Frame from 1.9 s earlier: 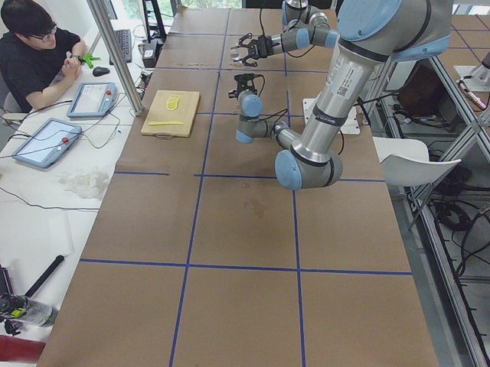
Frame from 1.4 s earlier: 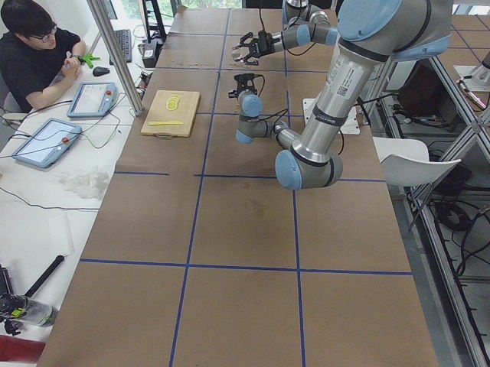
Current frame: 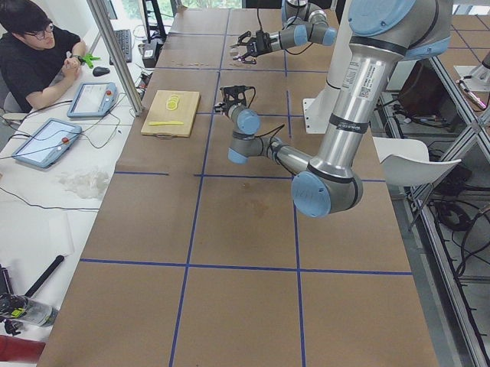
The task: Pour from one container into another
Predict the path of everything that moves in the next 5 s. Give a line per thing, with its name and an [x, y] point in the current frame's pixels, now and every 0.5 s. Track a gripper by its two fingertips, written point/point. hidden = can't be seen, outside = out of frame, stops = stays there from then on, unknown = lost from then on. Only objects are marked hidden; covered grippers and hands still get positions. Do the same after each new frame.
steel jigger: [224, 99] [229, 121] [228, 134] [227, 145] [227, 153] [229, 158] [235, 169] [243, 174] [252, 178] [255, 175] [255, 171]
robot's left gripper: [222, 104]/[226, 104] [227, 126]/[231, 126] [234, 144]/[238, 142] [227, 154]/[231, 150] [223, 157]/[226, 153] [227, 160]/[230, 156] [233, 175]/[235, 171] [239, 181]/[242, 177] [247, 183]/[249, 179] [250, 180]/[251, 176] [250, 177]/[252, 174]

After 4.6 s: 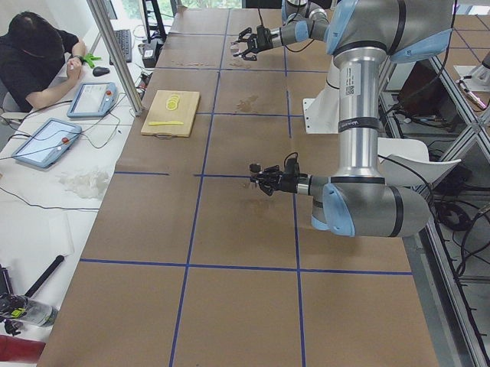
robot's left gripper: [250, 179]/[251, 176] [250, 177]/[252, 173] [251, 171]/[253, 168] [251, 169]/[252, 166] [251, 171]/[252, 167] [252, 170]/[254, 167] [253, 171]/[255, 168] stops

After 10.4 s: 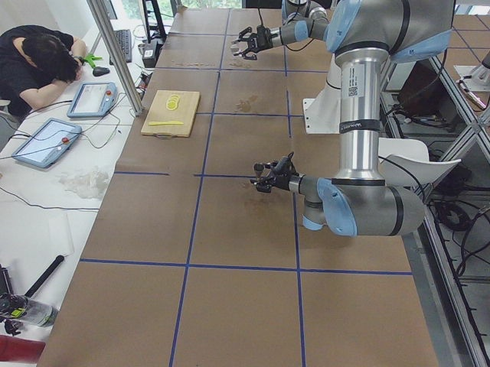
robot's left gripper: [250, 181]/[261, 166] [249, 176]/[259, 161] [248, 173]/[259, 158] [243, 172]/[256, 158] [222, 174]/[239, 166] [199, 194]/[217, 186] [172, 218]/[192, 207] [153, 241]/[175, 228] [157, 278]/[177, 259] [190, 280]/[203, 255] [210, 276]/[216, 249]

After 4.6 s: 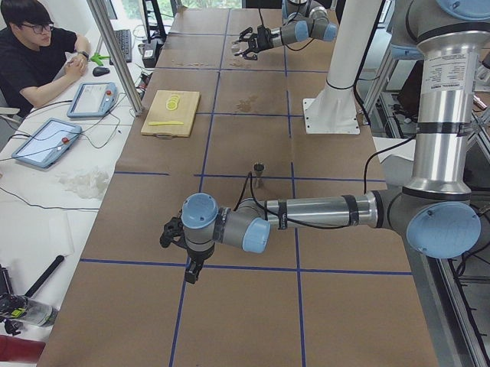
small clear glass: [236, 49] [236, 49] [237, 50] [239, 52] [241, 53] [243, 56] [244, 60] stops
robot's left gripper: [194, 279]/[206, 254] [210, 277]/[216, 249] [207, 275]/[213, 247] [207, 275]/[213, 247] [208, 276]/[214, 248] [208, 275]/[214, 247] stops
robot's right gripper: [232, 55]/[230, 44] [232, 55]/[230, 44] [232, 55]/[231, 45] [234, 57]/[233, 48] [236, 59]/[235, 51] [238, 60]/[238, 54] [239, 65]/[239, 60] [241, 66]/[240, 61] stops

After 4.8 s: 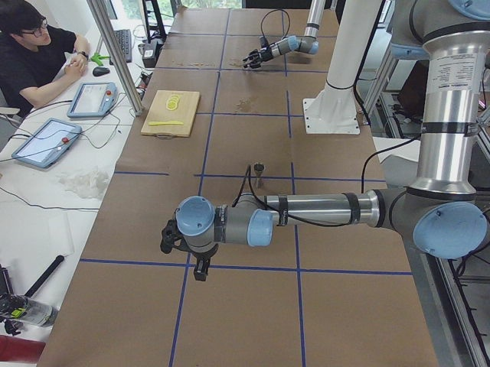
robot's right gripper: [242, 69]/[241, 64] [242, 69]/[242, 63] [244, 69]/[243, 60] [244, 61]/[243, 52] [240, 56]/[239, 48] [224, 39]/[223, 31] [226, 19]/[223, 10] [239, 7]/[238, 1] [247, 8]/[248, 3] [249, 10]/[250, 5] [253, 15]/[254, 9]

